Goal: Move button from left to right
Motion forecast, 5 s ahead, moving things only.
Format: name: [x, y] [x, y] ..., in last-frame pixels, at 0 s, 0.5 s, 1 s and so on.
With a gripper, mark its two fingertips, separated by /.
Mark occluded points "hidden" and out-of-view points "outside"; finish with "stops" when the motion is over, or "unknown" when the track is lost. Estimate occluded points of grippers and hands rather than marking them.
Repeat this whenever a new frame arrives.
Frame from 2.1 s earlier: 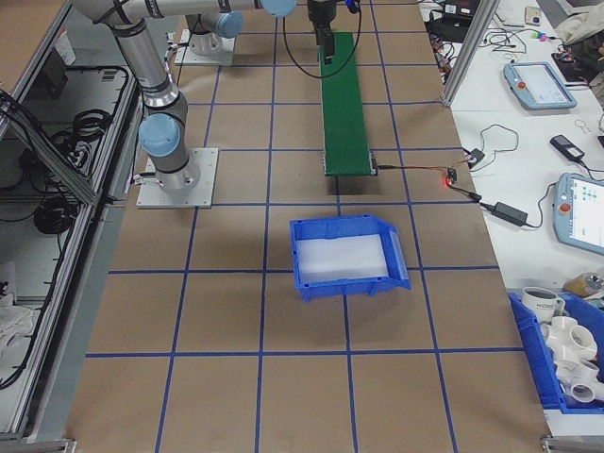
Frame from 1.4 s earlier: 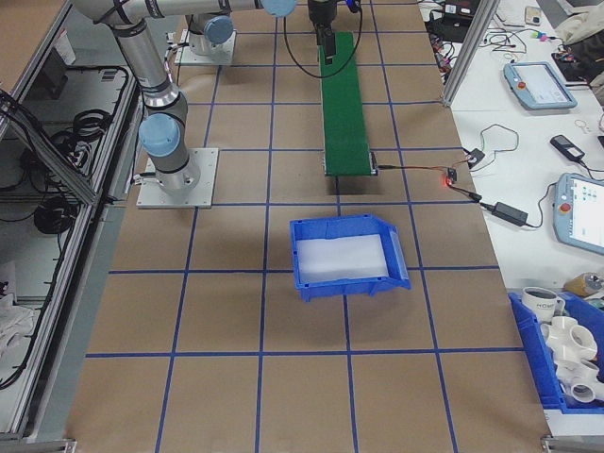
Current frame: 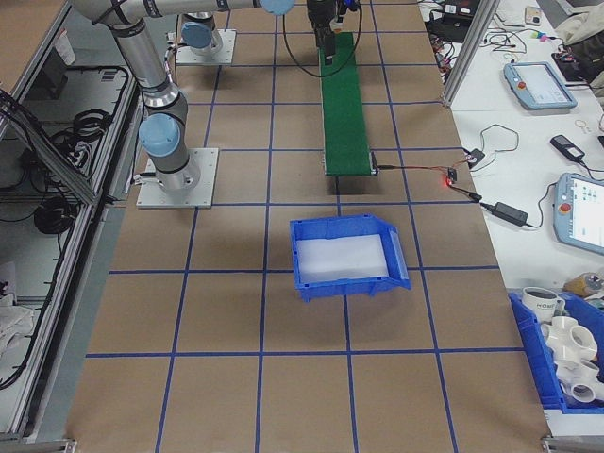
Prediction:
green push button: [334, 26] [334, 27] [334, 30] [335, 33] [335, 37] [336, 42] [336, 46] hidden hidden hidden hidden
left gripper: [327, 65]/[327, 60] [323, 66]/[324, 61] [323, 66]/[323, 61] [324, 66]/[324, 61] [325, 66]/[325, 61] [326, 66]/[326, 61] [328, 67]/[328, 62] [332, 69]/[332, 65] [337, 79]/[337, 74] [343, 91]/[343, 85] [347, 99]/[347, 93]

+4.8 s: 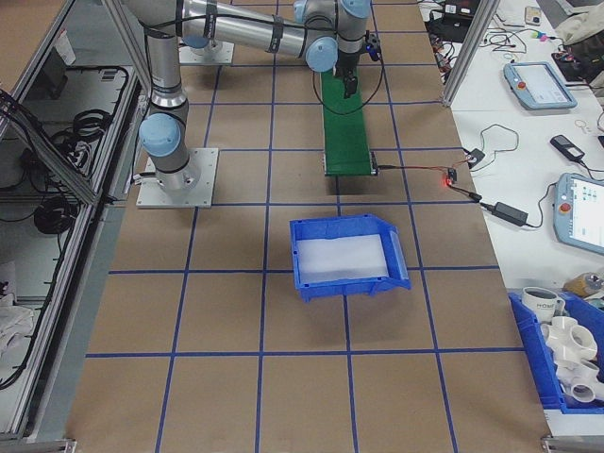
green push button: hidden hidden hidden hidden hidden hidden hidden hidden [344, 121] [351, 120] [357, 129]
left gripper: [346, 98]/[347, 93] [347, 99]/[348, 94] [348, 105]/[349, 99] [353, 122]/[354, 116] [354, 129]/[355, 122] [352, 126]/[353, 120] [351, 123]/[351, 118] [348, 125]/[349, 120] [346, 127]/[347, 123] [353, 127]/[354, 122] [359, 137]/[360, 132]

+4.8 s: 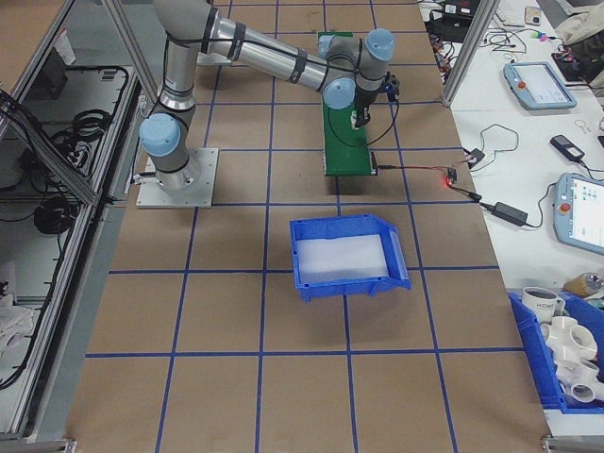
green push button: [356, 119] [359, 148] [361, 177] [363, 202] [360, 218] [357, 234] [353, 245] [348, 248] stops
left gripper: [358, 126]/[359, 122] [362, 157]/[361, 152] [365, 187]/[364, 182] [367, 214]/[366, 208] [365, 229]/[363, 224] [363, 245]/[361, 239] [360, 257]/[358, 251] [354, 259]/[353, 253] [351, 263]/[351, 256] [349, 264]/[350, 256] [343, 231]/[344, 224]

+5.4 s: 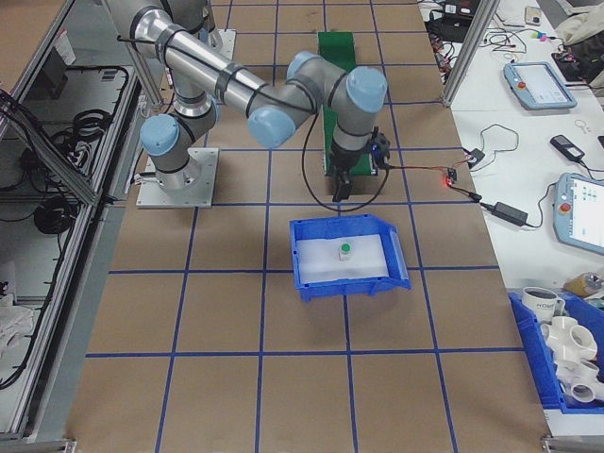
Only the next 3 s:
left gripper: [338, 201]/[340, 195] [330, 138]/[332, 132] [323, 75]/[324, 71] stops

